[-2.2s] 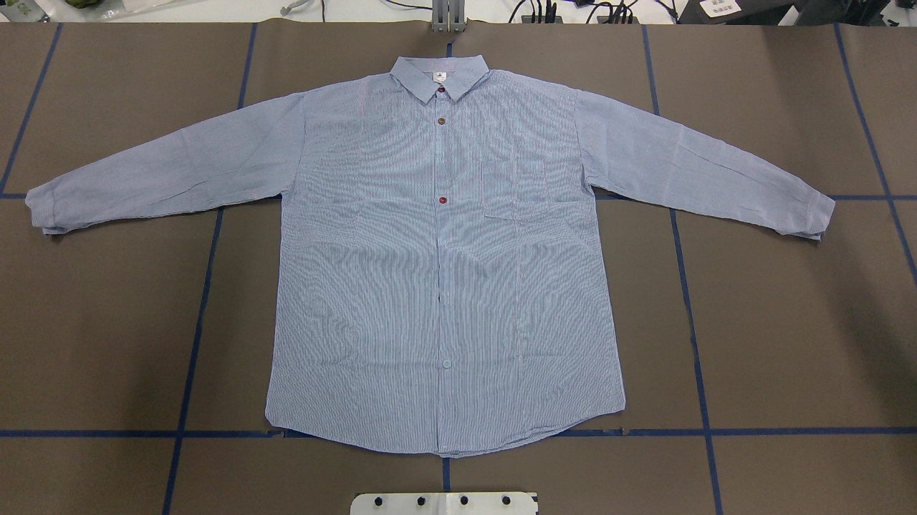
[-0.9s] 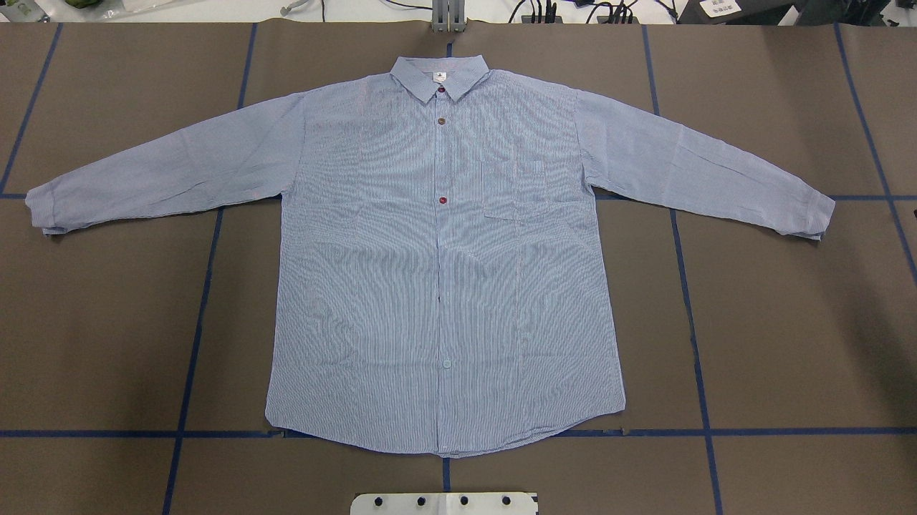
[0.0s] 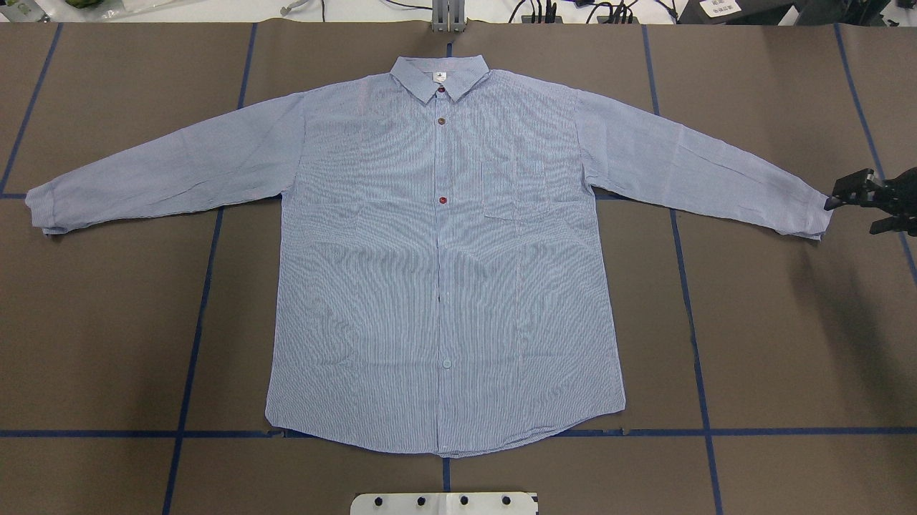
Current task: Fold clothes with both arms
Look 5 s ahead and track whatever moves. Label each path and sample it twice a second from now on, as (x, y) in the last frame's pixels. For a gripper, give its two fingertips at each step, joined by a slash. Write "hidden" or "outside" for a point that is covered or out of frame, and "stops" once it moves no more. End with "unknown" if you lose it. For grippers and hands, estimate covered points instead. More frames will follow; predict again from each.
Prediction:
light blue striped shirt: (441, 243) (441, 243) (441, 243) (441, 243) (441, 243) (434, 244) (427, 245) (418, 248) (410, 251) stops
robot's left gripper: outside outside outside outside outside outside outside outside outside outside outside/(38, 174)
robot's right gripper: (829, 206)/(874, 228) (809, 208)/(849, 229) (810, 221)/(847, 240) (818, 228)/(820, 229) (809, 209)/(809, 209) (716, 137)/(716, 137) (560, 108)/(560, 108) (417, 121)/(417, 121) (378, 137)/(378, 137) (348, 132)/(370, 154) (330, 125)/(370, 168)

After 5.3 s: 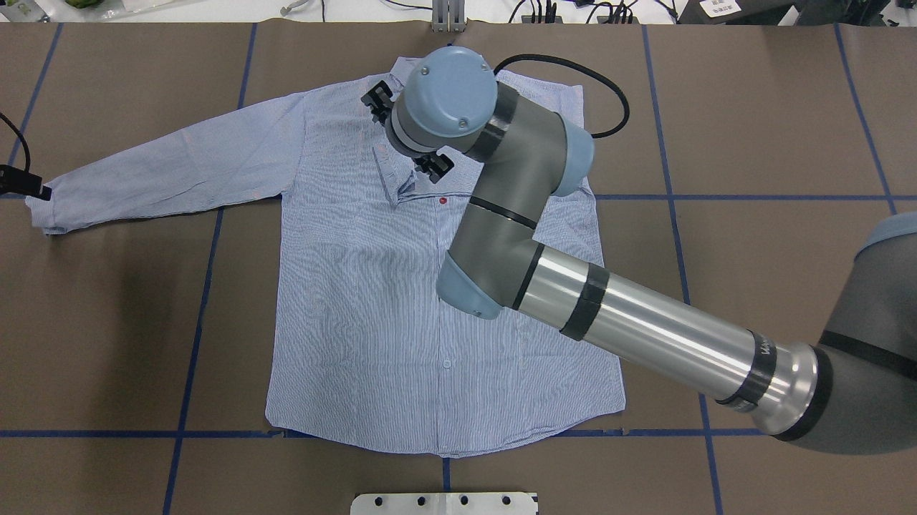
light blue striped shirt: (407, 252) (407, 252) (407, 252) (410, 252) (425, 254) (437, 260) (444, 265) stops
robot's left gripper: (2, 193)/(49, 195) (20, 217)/(53, 215) (36, 219)/(39, 219) (76, 194)/(76, 194) (257, 152)/(257, 152) (422, 153)/(422, 153) (499, 139)/(500, 139) (518, 162)/(527, 157) (486, 180)/(528, 154) (396, 215)/(437, 196) (365, 219)/(405, 201)
robot's right gripper: (381, 122)/(419, 165) (405, 126)/(444, 168) (404, 126)/(444, 168) (429, 117)/(468, 161) (528, 110)/(567, 154) (629, 125)/(674, 159) (680, 140)/(727, 169) (683, 145)/(730, 173) (653, 181)/(699, 213) (583, 303)/(628, 339) (579, 384)/(623, 420)

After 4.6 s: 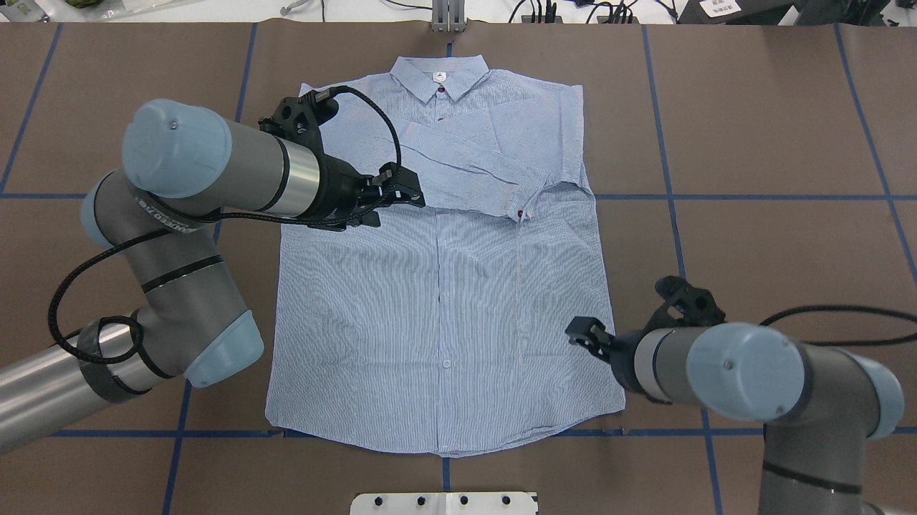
robot's left gripper: (383, 218)/(423, 200) (363, 220)/(404, 202) (361, 221)/(402, 203) (360, 222)/(401, 204) (360, 222)/(400, 204) (358, 223)/(399, 205) (327, 259)/(369, 241) (277, 357)/(321, 339) (264, 399)/(304, 382) (262, 415)/(301, 399) (255, 417)/(291, 402)
robot's right gripper: (576, 335)/(622, 371) (581, 386)/(624, 421) (592, 386)/(631, 419) (598, 387)/(635, 418) (603, 388)/(635, 415) (617, 399)/(620, 402) stops

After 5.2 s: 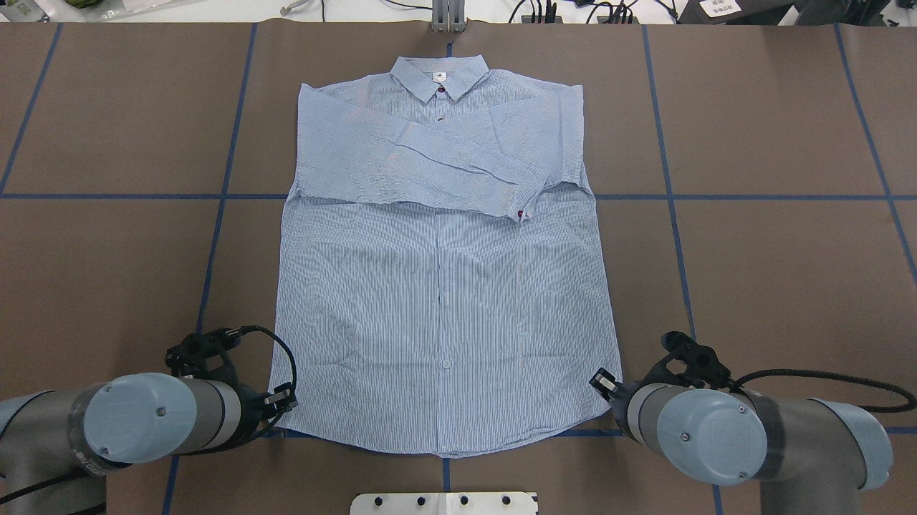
light blue striped shirt: (444, 265) (444, 265) (441, 268) (437, 276) (436, 278) (434, 259) (432, 233) (431, 211) (432, 206) (433, 195) (434, 186)
robot's left gripper: (256, 417)/(289, 403) (265, 414)/(281, 407) (268, 412)/(268, 412) (251, 421)/(251, 421) (259, 400)/(260, 400) (246, 340)/(246, 340) (221, 299)/(221, 299) (209, 262)/(209, 261) (224, 232)/(224, 232) (230, 207)/(230, 206) (254, 164)/(255, 164)
robot's right gripper: (615, 400)/(615, 400) (613, 400)/(614, 401) (611, 400)/(612, 401) (615, 416)/(616, 417) (611, 405)/(612, 406) (614, 362)/(615, 363) (623, 323)/(624, 323) (630, 291)/(631, 291) (638, 267)/(638, 268) (619, 222)/(620, 223) (617, 166)/(617, 166)

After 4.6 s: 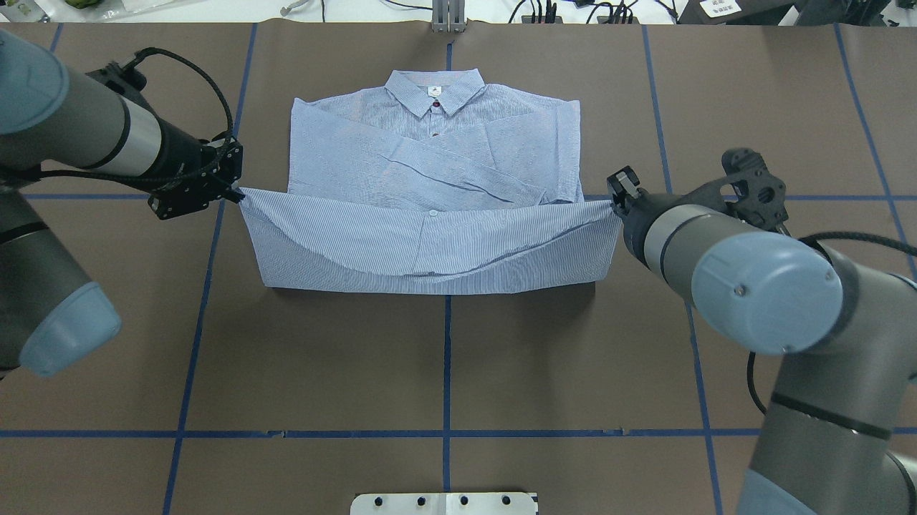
light blue striped shirt: (433, 190) (434, 184) (433, 173) (432, 169) stops
robot's left gripper: (237, 196)/(237, 196) (256, 153)/(256, 153) (262, 114)/(262, 114) (278, 99)/(278, 99) (286, 89)/(286, 89) (284, 91)/(285, 91) (282, 90)/(286, 85) (271, 92)/(276, 87) (266, 95)/(270, 91) stops
robot's right gripper: (618, 206)/(618, 206) (615, 155)/(616, 155) (601, 117)/(602, 118) (590, 110)/(590, 111) (589, 110)/(589, 110) (579, 102)/(585, 111) (572, 87)/(585, 108) (582, 172)/(601, 199) (578, 216)/(600, 246) (578, 219)/(599, 249) (579, 227)/(585, 235)

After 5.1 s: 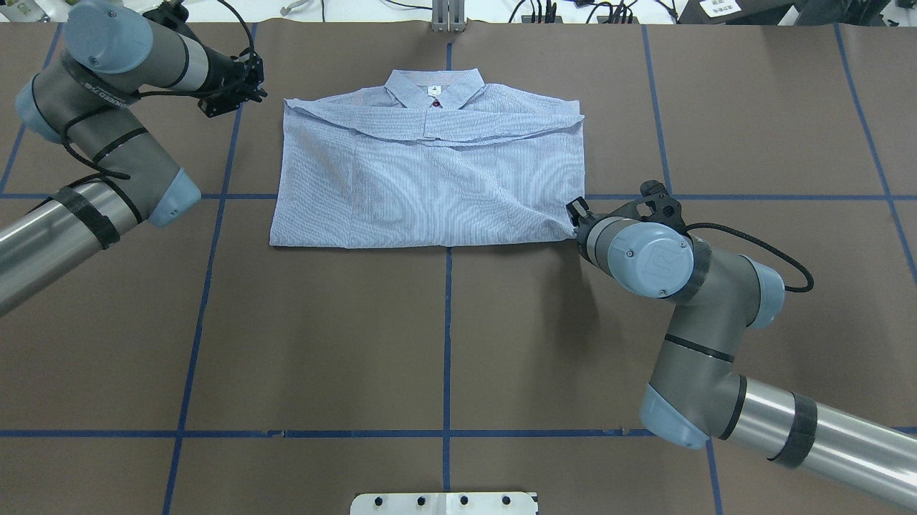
light blue striped shirt: (431, 166) (470, 221) (508, 276) (524, 326) (532, 349) (532, 349) (532, 349) (532, 348) (532, 346) (515, 330) (476, 293)
robot's left gripper: (261, 98)/(265, 94) (262, 97)/(266, 93) (268, 101)/(272, 97) (286, 141)/(291, 135) (304, 243)/(315, 232) (340, 311)/(357, 295) (348, 326)/(367, 309) (349, 327)/(368, 311) (354, 320)/(359, 316) (344, 277)/(344, 276) (346, 150)/(346, 150)
robot's right gripper: (579, 227)/(583, 233) (588, 248)/(589, 249) (613, 412)/(614, 413) outside (604, 389)/(657, 444) (616, 241)/(668, 288) (623, 220)/(674, 263) (626, 224)/(677, 266) (625, 225)/(675, 266) (622, 223)/(671, 264) (615, 221)/(664, 262)

